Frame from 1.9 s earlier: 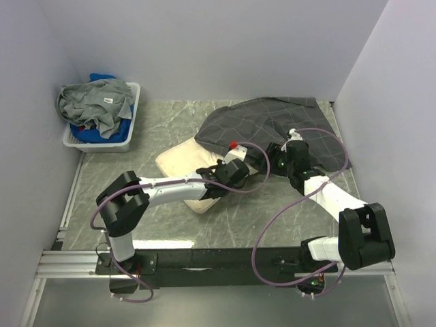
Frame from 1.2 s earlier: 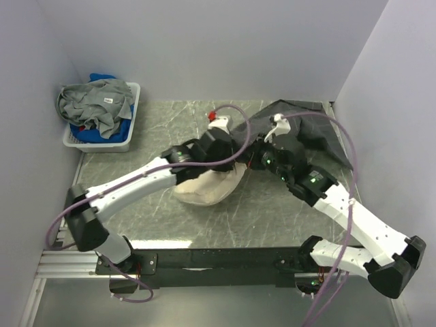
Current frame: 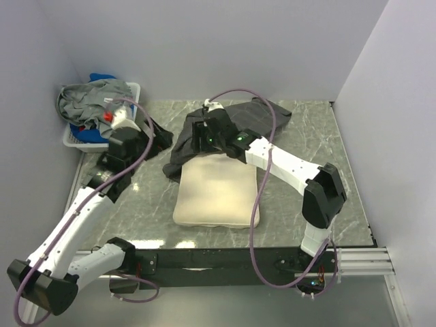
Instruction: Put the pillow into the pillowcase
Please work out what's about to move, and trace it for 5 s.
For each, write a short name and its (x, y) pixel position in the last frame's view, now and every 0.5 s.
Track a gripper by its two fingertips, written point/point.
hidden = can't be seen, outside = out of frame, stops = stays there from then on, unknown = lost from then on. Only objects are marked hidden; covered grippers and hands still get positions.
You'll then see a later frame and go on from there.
cream pillow: (218, 189) (218, 189) (218, 189) (219, 187) (219, 185) (218, 186) (208, 188) (199, 185) stops
dark grey checked pillowcase: (225, 131) (227, 129) (228, 129) (230, 128) (232, 126) (232, 127) (242, 140) (263, 161) (259, 161) (258, 161) (263, 158)
robot's left gripper: (153, 145)/(173, 135) (185, 198)/(207, 194) (189, 200)/(211, 195) (191, 190)/(194, 189) (170, 165)/(181, 161) (181, 201)/(199, 192) (163, 184)/(181, 172) (154, 177)/(172, 164) (160, 198)/(177, 185) (171, 189)/(173, 187) (173, 186)/(174, 185)
robot's right gripper: (192, 146)/(206, 144) (246, 154)/(258, 155) (257, 153)/(267, 154) (259, 152)/(259, 152) (248, 171)/(248, 171) (245, 173)/(262, 176) (209, 203)/(218, 202) (226, 175)/(246, 174) (242, 171)/(260, 170) (272, 154)/(272, 154) (294, 89)/(313, 97)

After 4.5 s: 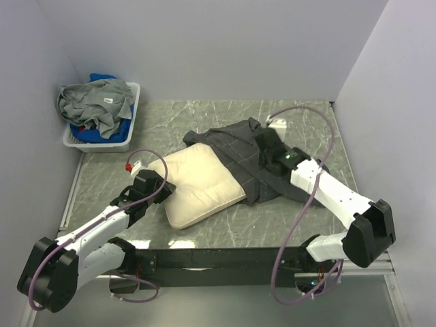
cream pillow: (199, 185) (199, 184) (199, 183) (199, 183) (201, 177) (204, 163) (207, 170) (206, 186) (206, 189) (206, 188) (207, 177)
dark grey checked pillowcase: (258, 161) (263, 159) (268, 156) (270, 155) (263, 161) (262, 164) (261, 171) (256, 178) (255, 178) (255, 178) (249, 171)
robot's left gripper: (170, 189)/(174, 187) (173, 186)/(174, 185) (172, 186)/(173, 185) (172, 186)/(173, 185) (172, 181)/(173, 180) (173, 167)/(174, 166) (179, 152)/(180, 151) (177, 190)/(178, 189) (177, 192)/(177, 191) (176, 192)/(177, 191) (178, 175)/(179, 174)
robot's right gripper: (268, 157)/(268, 157) (298, 88)/(317, 96) (247, 184)/(265, 186) (246, 199)/(256, 200) (213, 191)/(213, 191) (210, 174)/(210, 174) (185, 165)/(185, 165) (201, 190)/(215, 185) (177, 159)/(188, 155) (196, 162)/(196, 161) (165, 148)/(165, 148)

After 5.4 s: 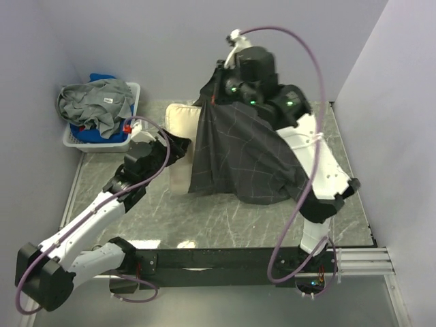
cream pillow: (213, 149) (216, 173) (229, 180) (249, 179) (247, 169) (219, 134) (215, 126) (234, 116) (241, 149) hidden hidden
dark grey checked pillowcase: (247, 151) (251, 160) (266, 161) (275, 153) (273, 145) (210, 150) (212, 130) (250, 104) (242, 137) (229, 167) (231, 171)
robot's left gripper: (176, 147)/(190, 140) (139, 149)/(151, 136) (176, 161)/(183, 157) (220, 172)/(226, 172) (223, 162)/(223, 162) (183, 81)/(183, 81) (175, 60)/(175, 60) (200, 53)/(200, 53) (159, 83)/(159, 82) (129, 129)/(143, 116) (139, 185)/(148, 174)
robot's right gripper: (199, 93)/(199, 93) (203, 96)/(203, 96) (221, 92)/(221, 92) (223, 94)/(223, 94) (227, 92)/(227, 92) (239, 89)/(239, 89) (282, 46)/(282, 46) (342, 12)/(342, 12) (253, 45)/(253, 45) (185, 108)/(194, 111) (214, 169)/(223, 169)

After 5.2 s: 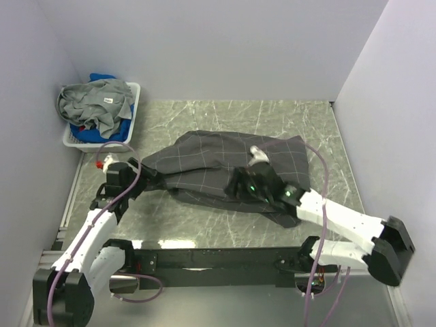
dark grey checked pillowcase: (232, 172) (232, 155) (215, 149) (208, 150) (203, 153) (213, 187) (213, 186) (221, 155) (211, 161) (210, 158) (210, 146)
robot's left gripper: (143, 185)/(155, 171) (178, 168)/(178, 168) (148, 155)/(148, 155) (151, 138)/(151, 138) (129, 135)/(129, 135) (135, 169)/(135, 169) (137, 168)/(137, 168) (130, 144)/(130, 144) (137, 168)/(137, 168) (134, 157)/(134, 157) (129, 132)/(129, 132)
robot's right gripper: (225, 190)/(238, 190) (256, 167)/(259, 169) (269, 166)/(279, 174) (276, 174)/(276, 174) (308, 143)/(309, 145) (291, 137)/(304, 150) (266, 149)/(266, 149) (273, 118)/(289, 124) (263, 153)/(276, 157) (266, 144)/(266, 144) (274, 106)/(274, 106)

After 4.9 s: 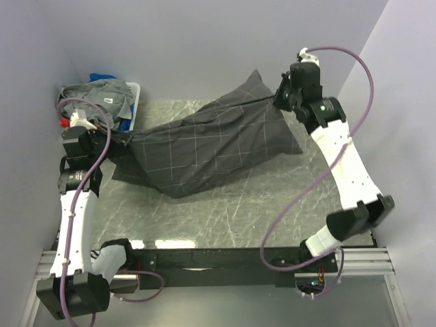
dark grey checked pillowcase: (211, 139) (205, 172) (220, 170) (245, 163) (249, 165) (249, 165) (249, 165) (249, 165) (249, 168) stops
robot's left gripper: (131, 134)/(131, 134) (131, 174)/(140, 160) (138, 172)/(146, 161) (157, 179)/(169, 166) (157, 169)/(165, 159) (152, 154)/(152, 154) (153, 152)/(153, 152) (150, 153)/(150, 153) (148, 163)/(154, 154) (152, 187)/(159, 175) (165, 198)/(173, 186)
robot's right gripper: (275, 99)/(275, 99) (274, 153)/(292, 160) (266, 156)/(266, 156) (271, 126)/(288, 131) (191, 187)/(202, 182) (165, 192)/(178, 185) (175, 180)/(185, 177) (172, 182)/(179, 178) (195, 209)/(195, 209) (198, 245)/(198, 245) (198, 241)/(198, 241)

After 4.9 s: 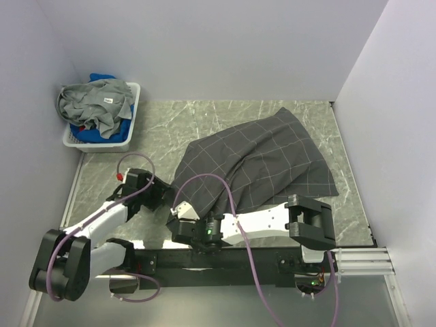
dark grey checked pillowcase: (249, 170) (240, 171) (234, 173) (233, 173) (233, 173) (231, 169) (211, 166) stops
robot's left gripper: (163, 200)/(171, 187) (158, 147)/(158, 147) (137, 130)/(141, 125) (135, 144)/(144, 130) (202, 162)/(220, 157) (207, 161)/(207, 161) (182, 159)/(182, 159) (182, 159)/(182, 159) (183, 159)/(183, 159) stops
robot's right gripper: (198, 242)/(198, 242) (199, 235)/(199, 235) (177, 258)/(187, 243) (209, 198)/(228, 193) (293, 166)/(309, 180) (288, 170)/(289, 171) (272, 176)/(286, 185) (290, 184)/(300, 197) (304, 193)/(304, 193) (300, 189)/(305, 198) (301, 190)/(301, 190)

